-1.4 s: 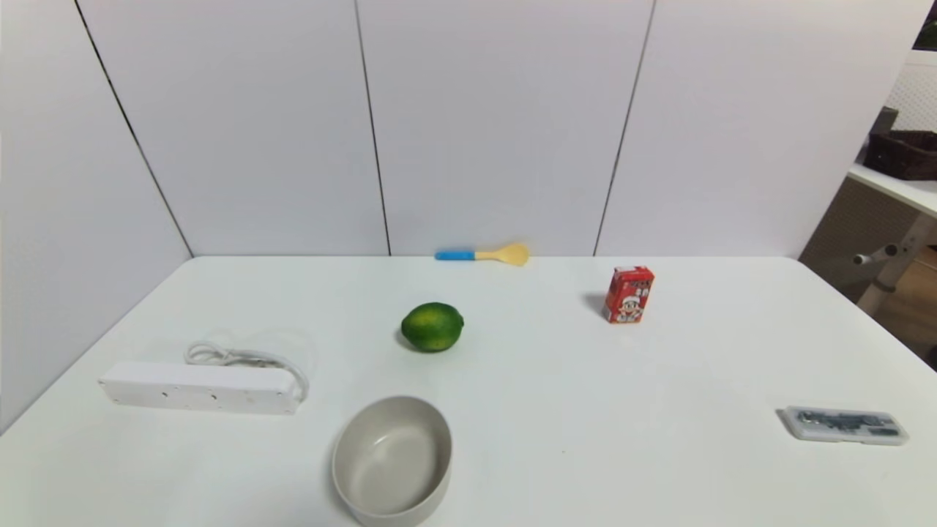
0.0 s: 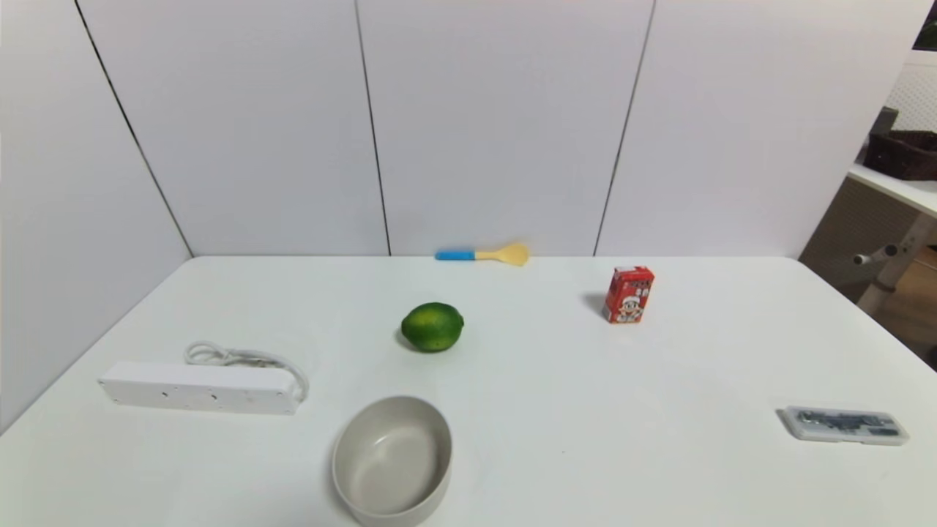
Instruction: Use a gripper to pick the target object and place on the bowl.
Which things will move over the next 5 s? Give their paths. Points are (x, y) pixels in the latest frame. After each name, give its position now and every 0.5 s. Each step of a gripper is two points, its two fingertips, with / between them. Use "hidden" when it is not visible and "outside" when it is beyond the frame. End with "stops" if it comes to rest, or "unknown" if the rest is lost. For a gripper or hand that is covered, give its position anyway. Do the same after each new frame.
robot's left gripper: outside outside/(26, 526) outside/(30, 356) (116, 281)/(169, 340) (233, 295)/(243, 348) (233, 322)/(222, 374) (230, 326)/(208, 386) (240, 337)/(212, 399) (249, 342)/(220, 403) (254, 344)/(225, 401) (250, 358)/(220, 415)

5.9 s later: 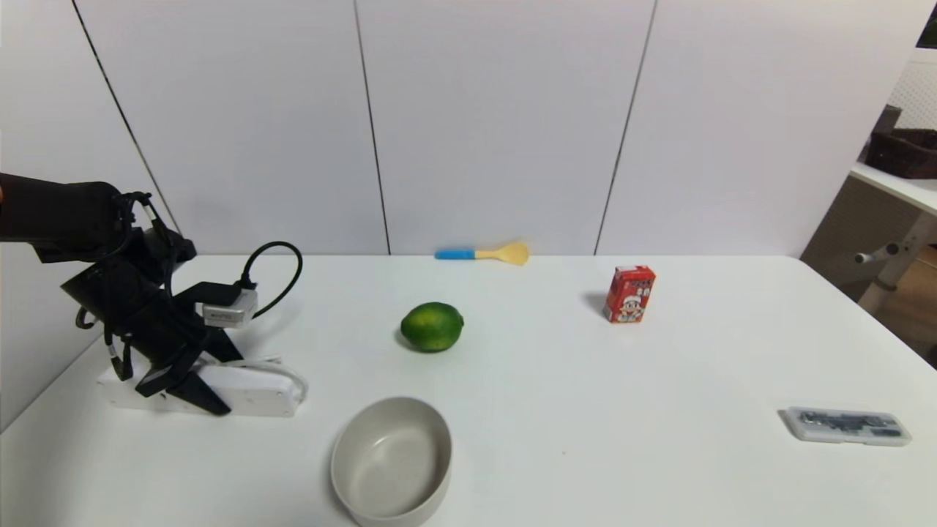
white power strip with cord: (201, 388) (196, 375) (195, 341) (249, 324) (303, 378) (356, 431) (377, 442) (381, 431) (385, 425) (386, 430) (386, 436)
robot's left gripper: (242, 376)/(224, 408) (235, 365)/(219, 395) (236, 326)/(220, 360) (299, 305)/(284, 347) (402, 331)/(400, 379) (422, 409)/(412, 467) (413, 429)/(401, 484) (419, 406)/(411, 455) (422, 406)/(414, 453) (424, 405)/(414, 466) (427, 391)/(412, 475)

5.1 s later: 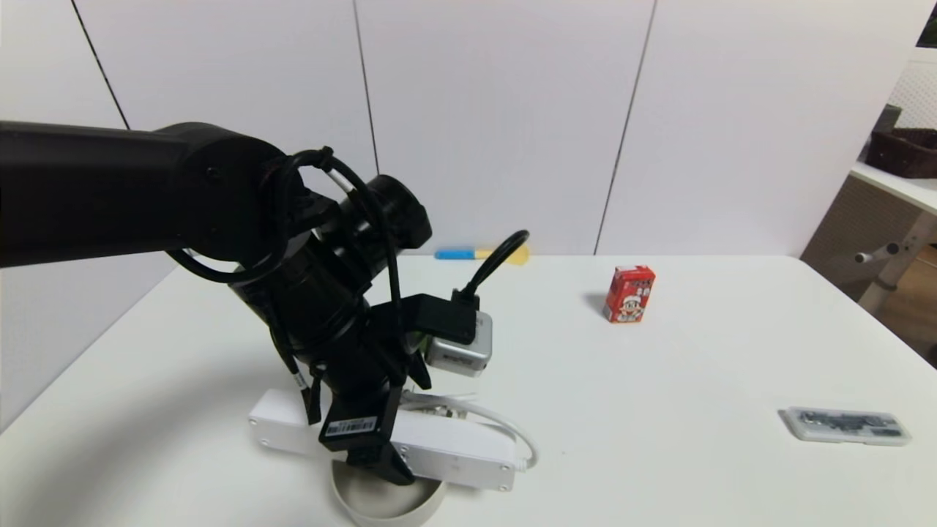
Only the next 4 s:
robot's left gripper: (427, 387)/(412, 473) (404, 329)/(387, 435) (167, 222)/(177, 340) outside/(31, 436) outside outside outside outside outside

